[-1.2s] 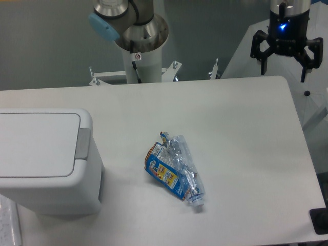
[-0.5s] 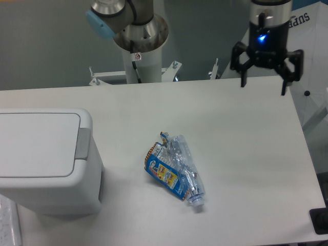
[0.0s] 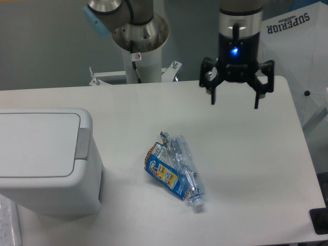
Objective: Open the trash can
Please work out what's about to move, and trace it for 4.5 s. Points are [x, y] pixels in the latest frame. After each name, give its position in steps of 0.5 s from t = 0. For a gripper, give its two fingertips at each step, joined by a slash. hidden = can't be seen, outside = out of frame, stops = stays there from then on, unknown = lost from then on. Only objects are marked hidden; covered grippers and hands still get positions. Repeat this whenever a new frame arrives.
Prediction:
black two-finger gripper: [213, 104]/[256, 108] [169, 124]/[213, 123] [125, 143]/[169, 138] [100, 149]/[144, 144] [91, 150]/[133, 146] [89, 149]/[131, 146] stops

